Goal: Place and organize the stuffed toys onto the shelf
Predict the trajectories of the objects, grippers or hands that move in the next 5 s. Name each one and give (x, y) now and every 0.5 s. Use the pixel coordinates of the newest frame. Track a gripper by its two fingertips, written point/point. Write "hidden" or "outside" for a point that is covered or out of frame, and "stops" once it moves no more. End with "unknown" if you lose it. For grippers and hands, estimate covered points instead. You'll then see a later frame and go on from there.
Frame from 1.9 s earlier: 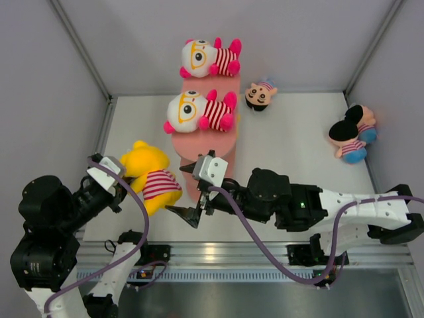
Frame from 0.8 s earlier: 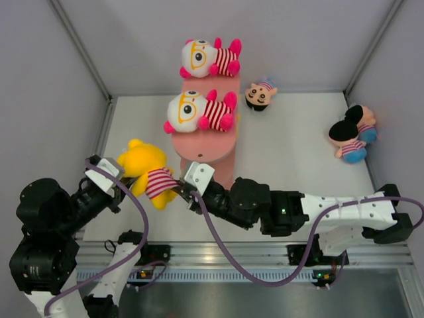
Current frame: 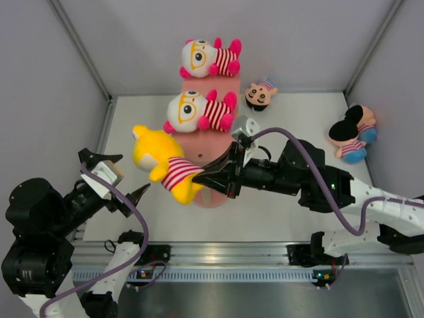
yellow plush toy in striped shirt: (166, 162) (160, 168) (141, 163) (125, 157) (130, 158) (154, 168) (204, 196) (237, 205) (249, 180) (238, 161) (222, 159)
robot's left gripper: (123, 156)/(149, 182) (142, 160)/(148, 169) (127, 165)/(128, 165) (111, 164)/(112, 164) (118, 167)/(118, 167) (108, 168)/(137, 185) (104, 167)/(136, 185) (116, 166)/(143, 181) (116, 171)/(143, 184) stops
robot's right gripper: (192, 175)/(192, 174) (189, 176)/(189, 175) (183, 173)/(189, 144) (164, 199)/(176, 157) (151, 179)/(171, 143) (169, 168)/(169, 167) (235, 198)/(235, 197) (260, 204)/(261, 203) (268, 180)/(269, 180) (258, 159)/(259, 159) (239, 158)/(239, 159)

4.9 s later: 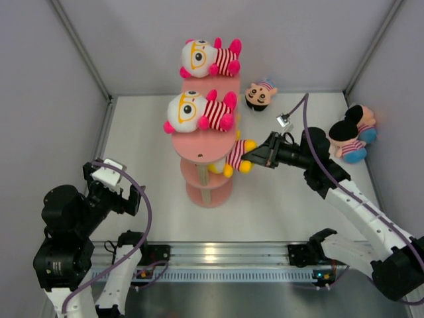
yellow plush toy in striped shirt: (224, 159) (210, 161) (207, 160) stops
black-haired boy doll: (260, 94) (260, 94) (260, 94) (260, 94) (260, 94) (260, 94) (260, 95) (259, 107) (257, 138) (245, 145) (228, 147)
robot's left gripper: (116, 172)/(144, 185) (117, 172)/(144, 186) (118, 172)/(144, 186) (118, 173)/(145, 186) (117, 174)/(144, 187) (115, 184)/(140, 191) stops
robot's right gripper: (243, 157)/(243, 157) (226, 160)/(227, 160) (225, 158)/(229, 160) (223, 155)/(237, 158) (264, 133)/(282, 133) (279, 88)/(297, 95) (265, 92)/(274, 102) (267, 111)/(268, 112) (269, 144)/(269, 145) (254, 142)/(254, 143) (233, 147)/(235, 152)

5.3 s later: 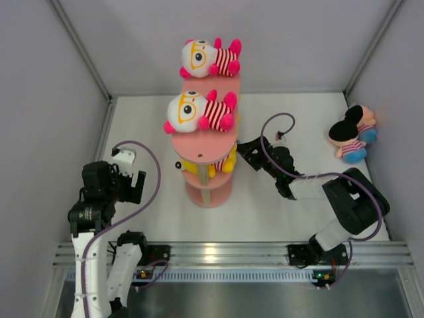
black-haired boy doll: (347, 141) (347, 141) (347, 141) (347, 141) (347, 141) (347, 141) (347, 141) (347, 141) (347, 141) (342, 133) (324, 99)
robot's left gripper: (115, 181)/(140, 188) (116, 181)/(140, 188) (116, 181)/(140, 188) (117, 179)/(141, 185) (126, 172)/(148, 178) (127, 169)/(149, 176) (127, 168)/(149, 175) (128, 168)/(150, 175) (129, 168)/(150, 175) (128, 169)/(150, 175) (119, 158)/(142, 167)
robot's right gripper: (236, 145)/(243, 154) (234, 125)/(247, 125) (234, 145)/(235, 145) (243, 144)/(243, 144) (236, 137)/(236, 137) (232, 135)/(238, 141) (296, 116)/(314, 131) (362, 149)/(368, 171) (356, 146)/(359, 162) (349, 149)/(349, 149) (344, 111)/(344, 111)

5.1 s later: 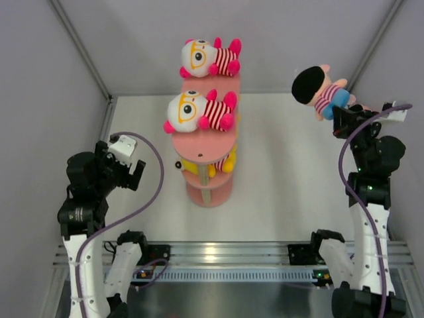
black-haired boy doll: (321, 92) (289, 124) (286, 133) (289, 95) (269, 95) (271, 93) (201, 107) (180, 116) (167, 121) (173, 134) (185, 148)
robot's left gripper: (117, 156)/(141, 168) (136, 171)/(158, 197) (149, 175)/(168, 208) (142, 153)/(170, 182) (130, 137)/(156, 160) (132, 140)/(158, 162) (130, 134)/(157, 158) (130, 135)/(156, 157) (134, 138)/(154, 155) (142, 149)/(142, 149) (158, 167)/(158, 167)
robot's right gripper: (336, 106)/(336, 106) (321, 122)/(322, 122) (332, 132)/(332, 131) (333, 84)/(333, 84) (298, 101)/(299, 101) (308, 96)/(308, 95) (234, 93)/(235, 93) (207, 101)/(208, 100) (197, 112)/(197, 112) (206, 164)/(209, 140) (218, 138)/(228, 99)

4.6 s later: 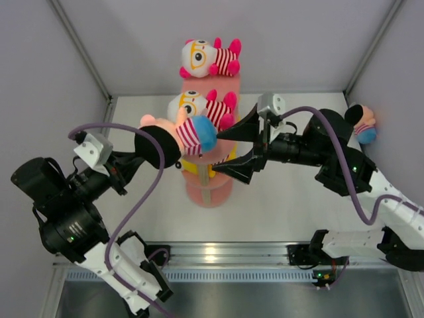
black-haired boy doll: (175, 138) (188, 151) (200, 164) (221, 175) (252, 179) (255, 174) (240, 173) (230, 182) (236, 191) (233, 197) (234, 197)
robot's left gripper: (145, 153)/(145, 153) (158, 167)/(158, 167) (157, 167)/(157, 167) (148, 158)/(164, 176) (145, 157)/(160, 173) (133, 160)/(146, 165) (133, 162)/(148, 169) (133, 161)/(147, 168) (133, 161)/(148, 169) stops
robot's right gripper: (212, 166)/(216, 137) (211, 137)/(221, 100) (193, 137)/(196, 130) (240, 166)/(241, 165) (269, 179)/(269, 178) (262, 170)/(263, 169) (240, 173)/(240, 172) (227, 184)/(230, 178) (225, 193)/(235, 174) (242, 187)/(259, 174) (250, 204)/(265, 208)

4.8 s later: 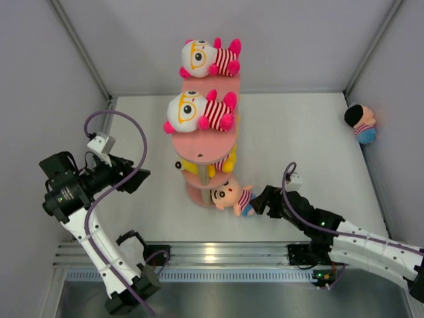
black-haired boy doll: (234, 197) (236, 196) (233, 168) hidden hidden hidden hidden hidden hidden hidden hidden
robot's left gripper: (133, 162)/(149, 171) (133, 167)/(148, 175) (125, 170)/(139, 174) (127, 176)/(143, 180) (126, 172)/(143, 175) (126, 172)/(143, 175) (127, 172)/(144, 176) (126, 170)/(143, 173) (123, 168)/(140, 171) (124, 168)/(141, 171) (122, 165)/(140, 169)
robot's right gripper: (251, 201)/(267, 203) (250, 204)/(252, 205) (245, 173)/(245, 173) (228, 170)/(229, 170) (227, 156)/(227, 156) (232, 155)/(244, 159) (331, 128)/(341, 147) (363, 126)/(367, 147) (362, 125)/(366, 140) (359, 133)/(359, 133) (356, 120)/(364, 132)

